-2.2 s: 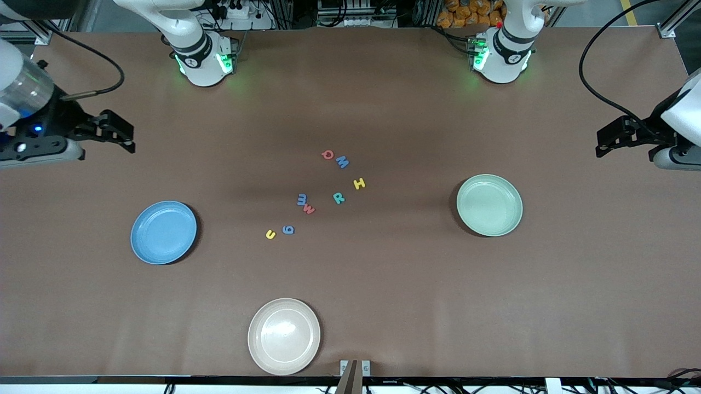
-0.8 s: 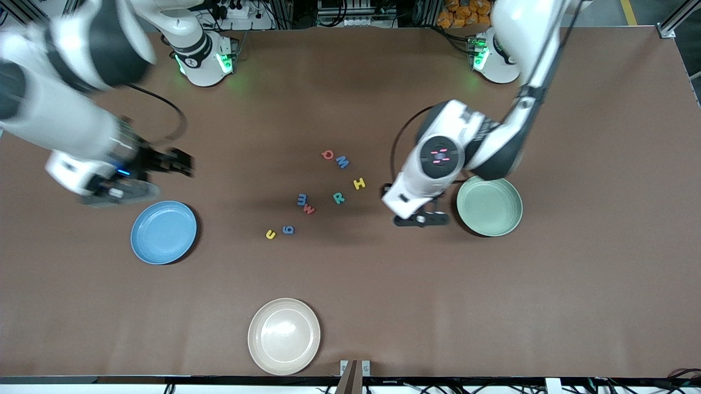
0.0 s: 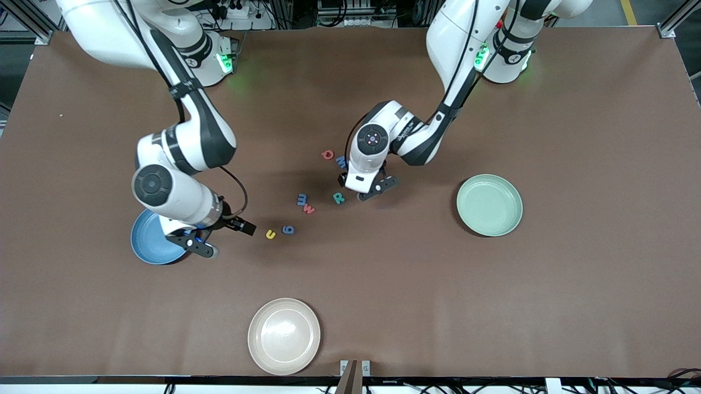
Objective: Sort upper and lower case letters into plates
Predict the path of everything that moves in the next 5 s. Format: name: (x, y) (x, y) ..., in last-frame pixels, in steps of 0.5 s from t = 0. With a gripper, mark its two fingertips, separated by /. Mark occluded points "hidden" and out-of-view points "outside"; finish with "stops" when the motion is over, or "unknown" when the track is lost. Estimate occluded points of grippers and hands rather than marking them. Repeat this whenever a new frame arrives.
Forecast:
robot's left gripper: (348, 184)/(371, 172) (347, 184)/(371, 172) (348, 187)/(365, 179) (351, 194)/(366, 187) (351, 194)/(365, 188) (349, 191)/(363, 184) (350, 189)/(362, 183) (355, 189)/(364, 185) (403, 202)/(413, 201) (466, 200)/(476, 201) (452, 192)/(474, 192)
robot's right gripper: (222, 218)/(250, 230) (244, 218)/(267, 234) (250, 223)/(272, 239) (258, 223)/(280, 237) (262, 224)/(285, 238) (262, 224)/(285, 238) (262, 224)/(284, 237) (269, 231)/(278, 236) (261, 232)/(269, 237) (228, 225)/(237, 230) (169, 228)/(179, 231)

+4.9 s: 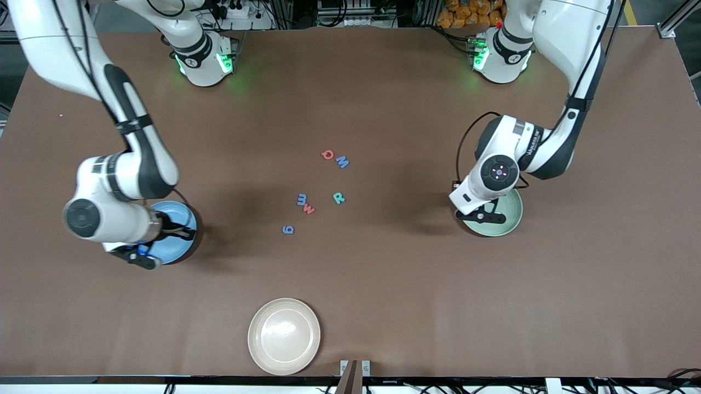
blue uppercase M: (342, 162) (342, 162) hidden hidden hidden (342, 162) (342, 162) hidden hidden (359, 169) (359, 169)
robot's left gripper: (463, 192)/(481, 193) (392, 189)/(421, 182) (346, 186)/(370, 173) (323, 167)/(341, 149) (321, 164)/(335, 148) (319, 162)/(333, 149) (322, 159)/(330, 153) (354, 172)/(363, 167) (425, 182)/(436, 178) (473, 194)/(485, 193) (478, 194)/(501, 195)
robot's right gripper: (179, 227)/(189, 231) (158, 229)/(178, 233) (177, 231)/(207, 236) (181, 232)/(210, 236) (190, 233)/(219, 238) (210, 237)/(238, 247) (230, 239)/(255, 252) (241, 233)/(262, 252) (271, 220)/(292, 239) (293, 207)/(308, 231) (298, 204)/(307, 230)

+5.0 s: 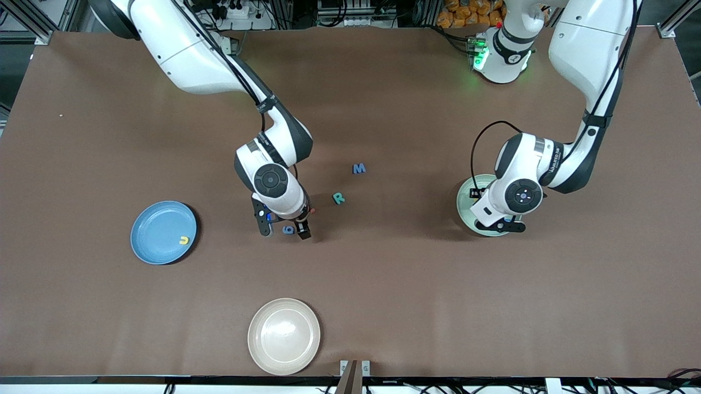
robot's left gripper: (478, 194)/(501, 195) (427, 193)/(456, 188) (371, 185)/(397, 176) (349, 170)/(375, 163) (349, 170)/(372, 163) (352, 170)/(370, 168) (355, 171)/(367, 169) (364, 172)/(376, 171) (417, 180)/(431, 181) (497, 198)/(511, 202) (487, 193)/(515, 202)
robot's right gripper: (299, 204)/(307, 230) (306, 200)/(311, 227) (310, 197)/(310, 225) (308, 198)/(306, 224) (309, 197)/(306, 224) (312, 197)/(309, 224) (311, 201)/(309, 222) (310, 208)/(310, 218) (293, 220)/(294, 230) (257, 232)/(259, 240) (204, 238)/(208, 246)

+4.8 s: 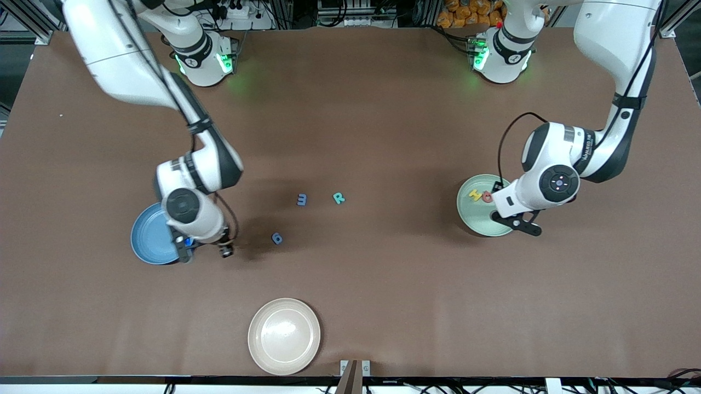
robot's left gripper: (501, 196)/(521, 203) (456, 192)/(486, 196) (389, 198)/(419, 194) (340, 200)/(368, 211) (340, 206)/(359, 226) (331, 197)/(349, 217) (328, 192)/(345, 213) (332, 190)/(348, 210) (333, 192)/(345, 207) stops
robot's right gripper: (227, 236)/(230, 244) (173, 236)/(177, 244) (179, 229)/(193, 248) (216, 228)/(237, 248) (213, 235)/(235, 254) (186, 240)/(212, 254) (173, 230)/(199, 244) (170, 230)/(196, 245) (180, 229)/(207, 243) (189, 227)/(216, 242) (189, 229)/(215, 243)

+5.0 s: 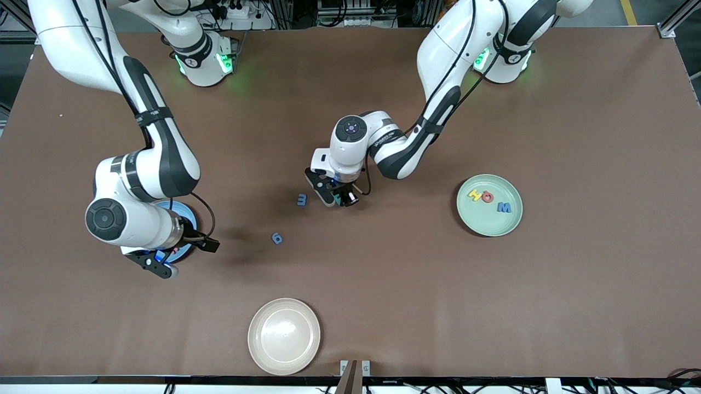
teal letter R: (338, 198) hidden hidden hidden hidden hidden hidden hidden (483, 214) stops
robot's left gripper: (335, 196)/(342, 204) (355, 193)/(362, 201) (399, 189)/(408, 197) (487, 193)/(497, 200) (495, 203)/(506, 210) (480, 209)/(491, 216) (480, 212)/(499, 223) (511, 232)/(544, 248) (565, 220)/(607, 233) (597, 185)/(644, 195) (584, 153)/(631, 155)
robot's right gripper: (189, 229)/(215, 243) (202, 234)/(229, 247) (215, 251)/(245, 243) (260, 246)/(285, 230) (257, 247)/(281, 231) (260, 246)/(286, 231) (263, 246)/(286, 234) (271, 245)/(279, 241) (242, 252)/(250, 249) (183, 239)/(192, 237) (146, 227)/(162, 225)

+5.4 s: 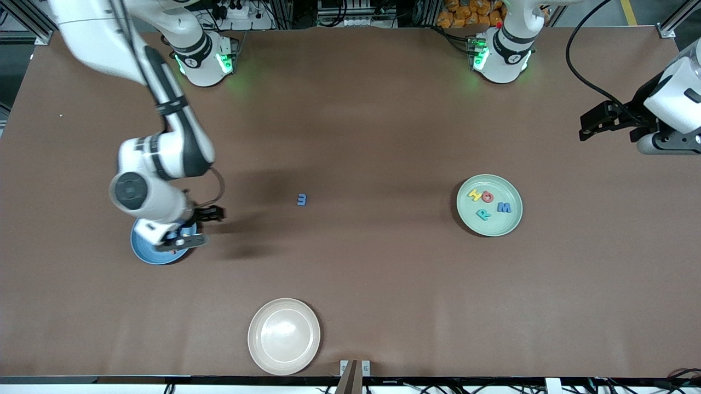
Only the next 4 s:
blue lowercase m: (302, 199) hidden hidden hidden hidden hidden hidden hidden (166, 243)
robot's left gripper: (582, 138)/(628, 139) (574, 134)/(619, 132) (569, 134)/(614, 132) stops
robot's right gripper: (186, 224)/(216, 219) (261, 204)/(290, 205) (294, 195)/(321, 197) (291, 196)/(317, 199) (300, 199)/(310, 200) (276, 217)/(284, 218) (199, 233)/(208, 233) (151, 233)/(165, 231) (132, 212)/(165, 205)

